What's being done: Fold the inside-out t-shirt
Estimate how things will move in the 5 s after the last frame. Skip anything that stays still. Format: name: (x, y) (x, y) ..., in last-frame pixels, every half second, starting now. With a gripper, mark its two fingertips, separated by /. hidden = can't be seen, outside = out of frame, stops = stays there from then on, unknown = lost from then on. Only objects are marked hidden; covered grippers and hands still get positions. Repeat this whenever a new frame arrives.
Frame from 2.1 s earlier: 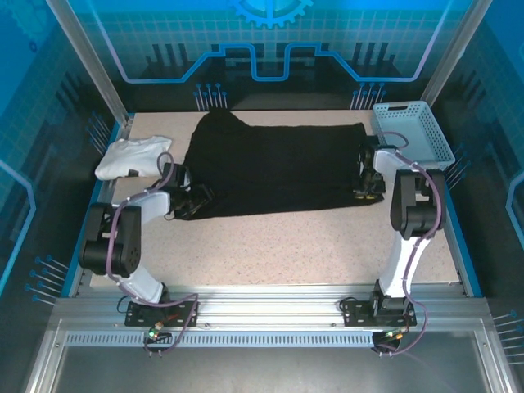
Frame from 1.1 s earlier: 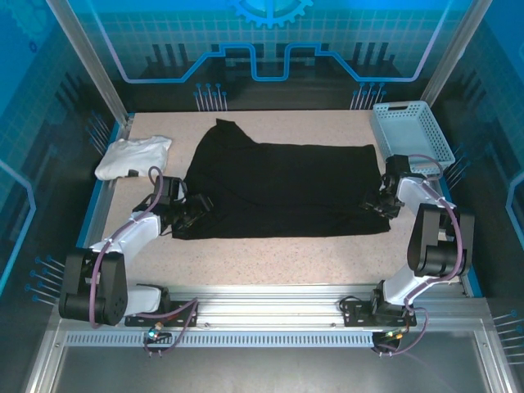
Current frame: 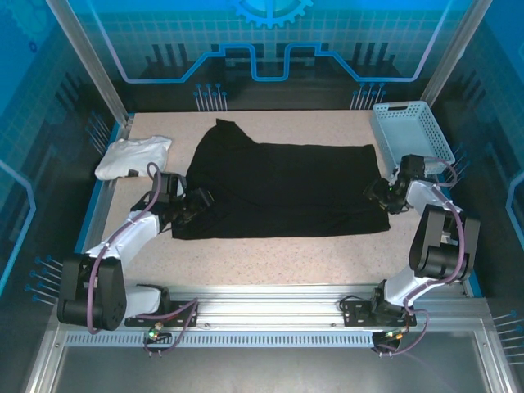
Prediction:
robot's left gripper: (196, 210)/(209, 200) (196, 210)/(210, 200) (196, 210)/(210, 201) (195, 210)/(209, 200) (195, 208)/(209, 199) (195, 208)/(209, 197) (209, 213)/(222, 205) (222, 206)/(223, 205) (233, 169)/(237, 167) (211, 176)/(227, 171) (188, 217)/(201, 207)
robot's right gripper: (368, 194)/(380, 204) (355, 197)/(365, 207) (357, 173)/(361, 178) (341, 187)/(352, 192) (325, 199)/(336, 204) (332, 188)/(341, 193) (328, 194)/(339, 198) (328, 196)/(339, 199) (330, 197)/(341, 201) (302, 192)/(317, 190) (235, 180)/(248, 178)

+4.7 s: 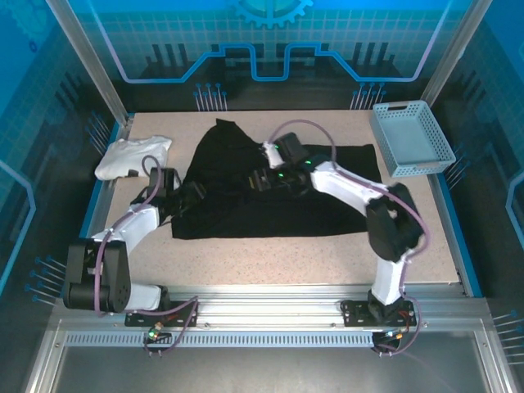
black t-shirt: (278, 188) (278, 188) (278, 188) (278, 188) (278, 188) (278, 188) (278, 188) (279, 188) (281, 189) (282, 191) (279, 199)
robot's left gripper: (187, 202)/(201, 192) (188, 222)/(202, 212) (189, 224)/(202, 213) (189, 223)/(203, 213) (188, 223)/(202, 212) (194, 209)/(209, 199) (199, 209)/(214, 200) (195, 210)/(211, 201) (187, 212)/(202, 201) (185, 219)/(201, 206) (199, 207)/(215, 195)
robot's right gripper: (255, 182)/(269, 178) (231, 179)/(243, 178) (233, 176)/(236, 176) (247, 171)/(248, 172) (257, 172)/(264, 172) (318, 187)/(332, 188) (315, 204)/(326, 206) (327, 197)/(338, 200) (356, 209)/(368, 216) (372, 215)/(383, 224) (344, 205)/(357, 211)

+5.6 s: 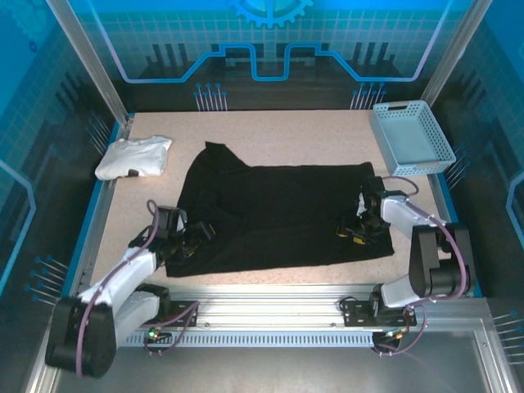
black t-shirt: (273, 214) (273, 217) (273, 217) (273, 217) (273, 217) (273, 217) (273, 217) (273, 217) (274, 218) (275, 223) (276, 230)
robot's left gripper: (197, 245)/(211, 233) (197, 189)/(212, 177) (198, 184)/(214, 172) (201, 173)/(217, 161) (203, 153)/(218, 144) (206, 151)/(214, 146) (209, 149)/(212, 147) (211, 147)/(211, 147) (199, 151)/(199, 150) (189, 170)/(190, 170) (189, 202)/(190, 202)
robot's right gripper: (341, 234)/(354, 239) (355, 171)/(371, 177) (362, 160)/(376, 162) (362, 165)/(366, 166) (364, 165)/(364, 165) (363, 164)/(364, 164) (363, 164)/(363, 164) (364, 163)/(364, 163) (376, 164)/(376, 164) (385, 184)/(385, 184) (385, 197)/(386, 197)

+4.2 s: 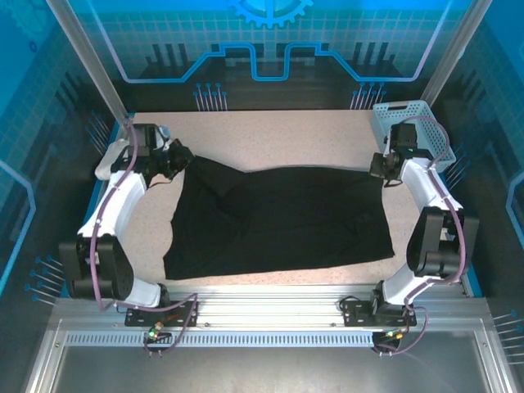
black t-shirt: (274, 219) (275, 226) (276, 233) stops
robot's left gripper: (192, 157)/(192, 157) (191, 187)/(191, 187) (188, 207)/(188, 207) (191, 226)/(191, 226) (191, 226)/(192, 225) (192, 224)/(192, 224) (192, 225)/(192, 224) (190, 230)/(191, 229) (175, 232)/(187, 220) (168, 223)/(188, 206) (174, 231)/(196, 214)
robot's right gripper: (380, 171)/(380, 171) (385, 192)/(385, 192) (387, 197)/(387, 197) (361, 196)/(380, 198) (233, 242)/(248, 219) (203, 241)/(222, 218) (224, 225)/(235, 215) (234, 237)/(235, 236) (250, 266)/(254, 251) (235, 247)/(240, 241) (240, 249)/(246, 243)

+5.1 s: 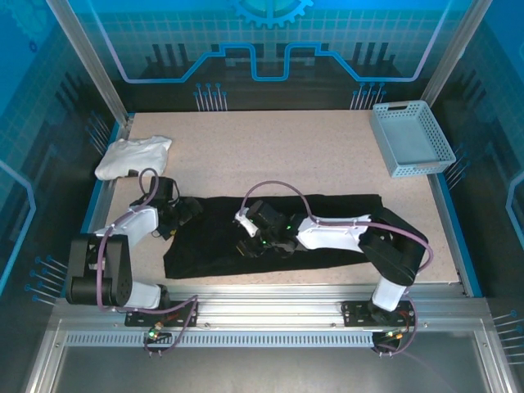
black t-shirt: (277, 234) (280, 234) (270, 226) (246, 214) (220, 204) (234, 204) (240, 204) (241, 204) (246, 202) (252, 200) (254, 201)
robot's left gripper: (176, 229)/(197, 212) (203, 230)/(213, 223) (209, 228)/(209, 228) (170, 185)/(171, 184) (154, 167)/(155, 167) (247, 185)/(262, 186) (219, 201)/(242, 195) (236, 211)/(244, 208) (280, 218)/(285, 218) (290, 214)/(305, 219) (221, 193)/(238, 186)
robot's right gripper: (242, 246)/(248, 240) (251, 232)/(258, 226) (258, 229)/(266, 223) (288, 204)/(297, 199) (302, 201)/(313, 197) (306, 203)/(316, 199) (288, 201)/(302, 200) (269, 184)/(275, 184) (282, 172)/(283, 172) (306, 170)/(315, 172) (296, 204)/(307, 205)

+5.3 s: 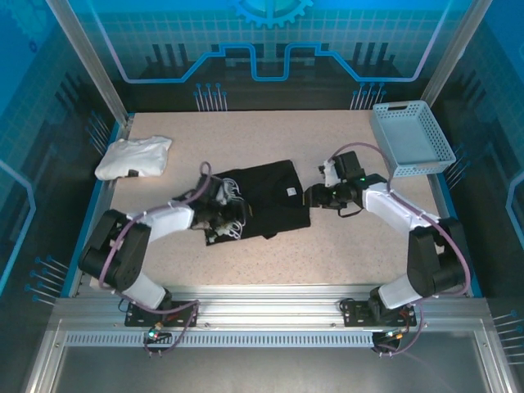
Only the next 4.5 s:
black t-shirt: (255, 202) (261, 213) (266, 224) (269, 229) (269, 228) (271, 215) (274, 186) (278, 157) (279, 154) (277, 189)
robot's left gripper: (232, 220)/(249, 215) (256, 187)/(274, 183) (252, 183)/(271, 181) (256, 183)/(265, 181) (258, 183)/(264, 182) (258, 183)/(263, 182) (257, 183)/(258, 183) (248, 166)/(248, 165) (241, 104)/(242, 103) (245, 189)/(245, 189)
robot's right gripper: (306, 201)/(318, 202) (316, 210)/(333, 213) (308, 207)/(326, 213) (311, 207)/(325, 212) (308, 198)/(320, 203) (302, 193)/(317, 197) (299, 193)/(303, 194) (296, 166)/(298, 167) (299, 103)/(300, 103) (297, 186)/(298, 186)

